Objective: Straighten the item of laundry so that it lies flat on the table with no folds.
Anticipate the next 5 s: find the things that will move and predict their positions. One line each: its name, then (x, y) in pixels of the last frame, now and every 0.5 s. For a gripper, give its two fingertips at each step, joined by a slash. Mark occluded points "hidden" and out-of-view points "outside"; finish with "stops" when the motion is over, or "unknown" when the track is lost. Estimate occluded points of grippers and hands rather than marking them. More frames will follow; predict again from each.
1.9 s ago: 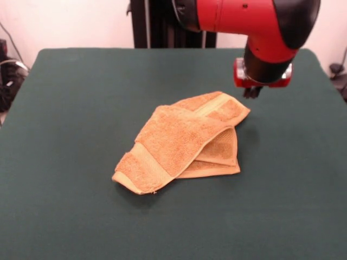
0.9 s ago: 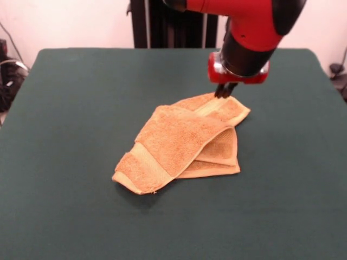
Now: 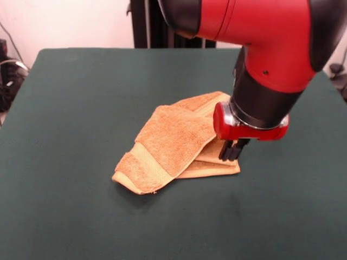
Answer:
gripper: (230, 160)/(230, 160) (213, 141)/(213, 141) (197, 129)/(197, 129) (200, 138)/(200, 138) (218, 139)/(218, 139) (245, 138)/(245, 138) (238, 139)/(238, 139) (232, 140)/(232, 140) stops

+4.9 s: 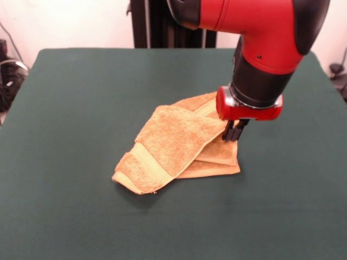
gripper: (231, 140)/(231, 140) (231, 140)/(231, 140) (231, 140)/(231, 140) (242, 140)/(221, 140) (243, 140)/(222, 139) (238, 144)/(218, 143) (235, 147)/(216, 147) (235, 147)/(216, 147) (234, 147)/(219, 147) (228, 147)/(228, 147) (228, 147)/(228, 147)

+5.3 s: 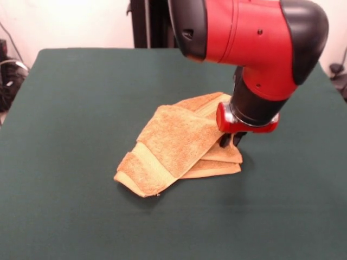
gripper: (229, 147)/(229, 147) (236, 148)/(216, 147) (222, 149)/(200, 147) (226, 132)/(201, 130) (246, 116)/(219, 115) (254, 122)/(228, 121) (254, 150)/(230, 150) (252, 170)/(229, 170) (239, 161)/(218, 161) (227, 145)/(206, 144) (213, 144)/(193, 143)

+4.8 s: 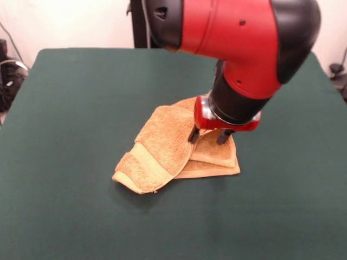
gripper: (219, 143)/(198, 142) (214, 146)/(193, 144) (214, 145)/(193, 144) (215, 145)/(194, 144) (215, 145)/(194, 144) (204, 144)/(204, 144) (204, 144)/(204, 144) (204, 144)/(204, 144) (210, 145)/(198, 144) (215, 144)/(194, 143) (216, 141)/(195, 140)

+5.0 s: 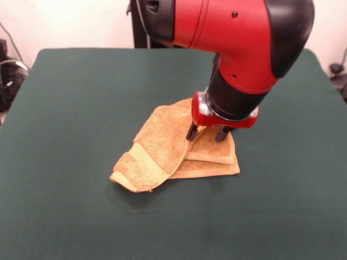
gripper: (216, 140)/(195, 139) (216, 131)/(193, 129) (210, 132)/(186, 129) (205, 141)/(181, 139) (200, 145)/(178, 143) (202, 140)/(181, 139) (207, 144)/(185, 143) (212, 150)/(190, 148) (212, 150)/(189, 149) stops

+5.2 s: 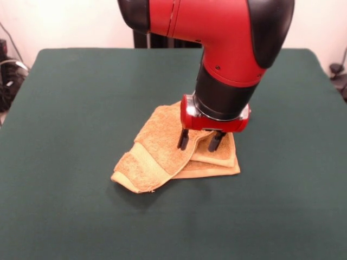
gripper: (209, 150)/(187, 148) (208, 150)/(186, 148) (208, 150)/(186, 148) (205, 149)/(183, 148) (205, 149)/(183, 148) (205, 149)/(183, 148) (205, 149)/(183, 148) (205, 149)/(183, 148) (203, 149)/(185, 148) (194, 149)/(194, 149) (194, 149)/(194, 149)

